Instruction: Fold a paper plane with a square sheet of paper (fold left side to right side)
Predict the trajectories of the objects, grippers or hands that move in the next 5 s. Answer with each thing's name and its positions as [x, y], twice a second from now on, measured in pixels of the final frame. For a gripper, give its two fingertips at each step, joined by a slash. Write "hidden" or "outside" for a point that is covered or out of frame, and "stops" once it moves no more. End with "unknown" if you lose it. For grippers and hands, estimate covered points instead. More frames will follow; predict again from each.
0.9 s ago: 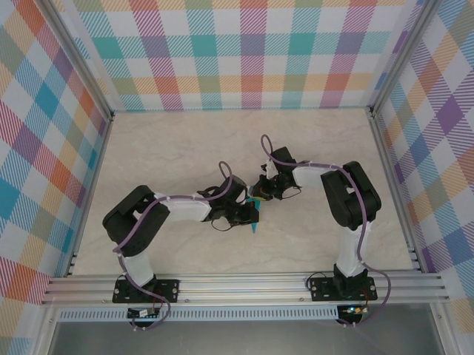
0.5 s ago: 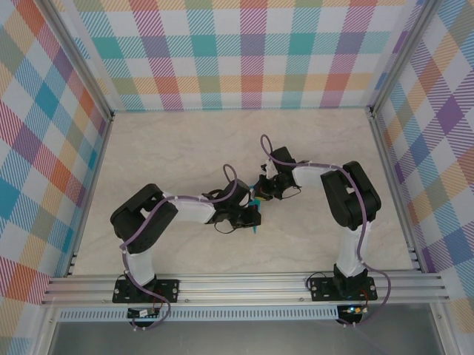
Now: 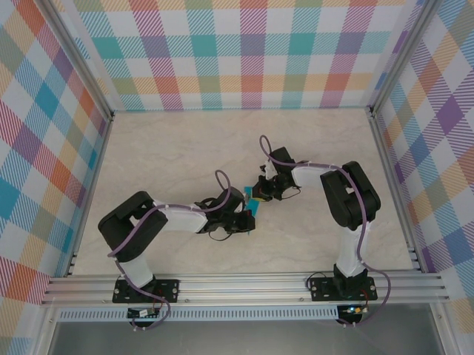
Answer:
blue paper plane: [252, 203] [252, 203] [253, 202] [253, 201] [245, 201] [258, 209] [259, 209] [258, 209] [255, 189] [251, 155] [251, 164]
robot's left gripper: [254, 227]/[254, 227] [250, 235]/[250, 235] [224, 205]/[230, 205] [202, 197]/[211, 195] [194, 195]/[205, 193] [187, 196]/[208, 192] [183, 195]/[210, 190] [186, 192]/[213, 192] [186, 192]/[214, 193] [197, 194]/[222, 201] [198, 195]/[223, 202]
robot's right gripper: [253, 198]/[253, 198] [253, 195]/[253, 195] [253, 176]/[269, 179] [257, 204]/[259, 205] [258, 206]/[258, 206] [267, 204]/[278, 204] [255, 225]/[269, 224] [255, 225]/[264, 224] [254, 213]/[254, 213] [250, 169]/[250, 169] [252, 179]/[252, 179]

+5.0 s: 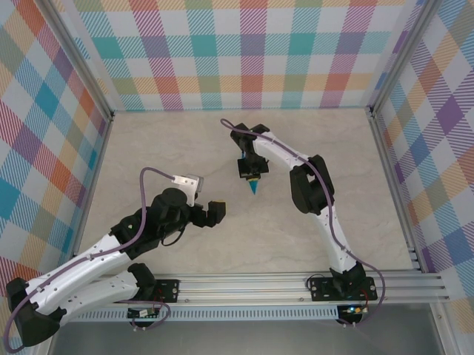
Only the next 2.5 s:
robot's left gripper: [198, 195]/[223, 202] [199, 196]/[224, 203] [198, 196]/[224, 203] [173, 186]/[199, 181] [140, 182]/[167, 173] [150, 182]/[177, 180]
robot's right gripper: [252, 179]/[252, 179] [250, 181]/[253, 181] [249, 182]/[255, 181] [255, 170]/[275, 168] [319, 181]/[347, 185] [319, 177]/[344, 180]

